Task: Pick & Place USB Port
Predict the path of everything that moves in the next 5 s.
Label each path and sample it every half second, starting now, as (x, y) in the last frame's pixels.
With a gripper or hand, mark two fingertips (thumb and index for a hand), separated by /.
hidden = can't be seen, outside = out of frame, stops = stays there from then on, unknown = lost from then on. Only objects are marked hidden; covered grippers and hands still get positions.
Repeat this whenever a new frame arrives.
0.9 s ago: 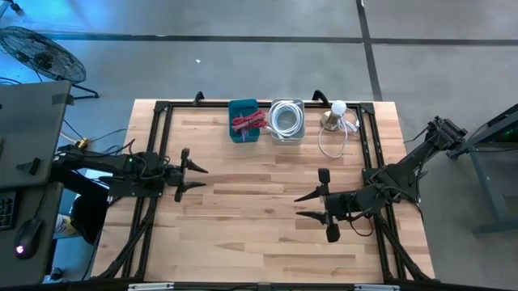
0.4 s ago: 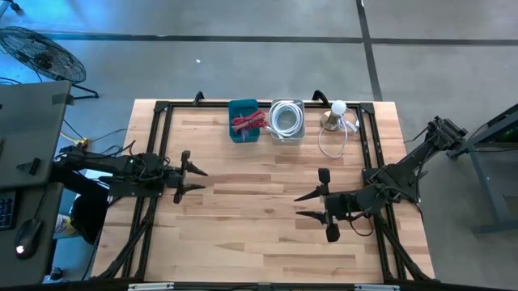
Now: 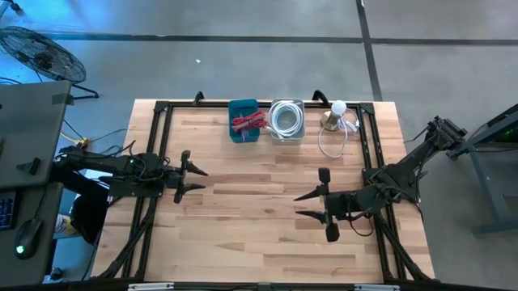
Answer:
robot's right gripper: (296, 212)/(295, 201) (331, 178)/(331, 167) (342, 141)/(345, 132) (344, 138)/(348, 131) (340, 142)/(343, 135) (335, 145)/(338, 138) (332, 146)/(335, 139) (326, 152)/(328, 145) stops

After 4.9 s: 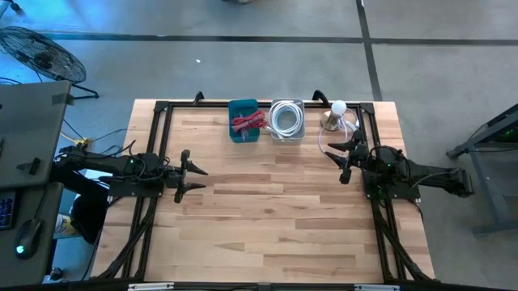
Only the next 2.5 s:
human hand: outside outside (0, 262)/(7, 247) (6, 251)/(18, 236) (10, 245)/(25, 229) (11, 244)/(25, 229)

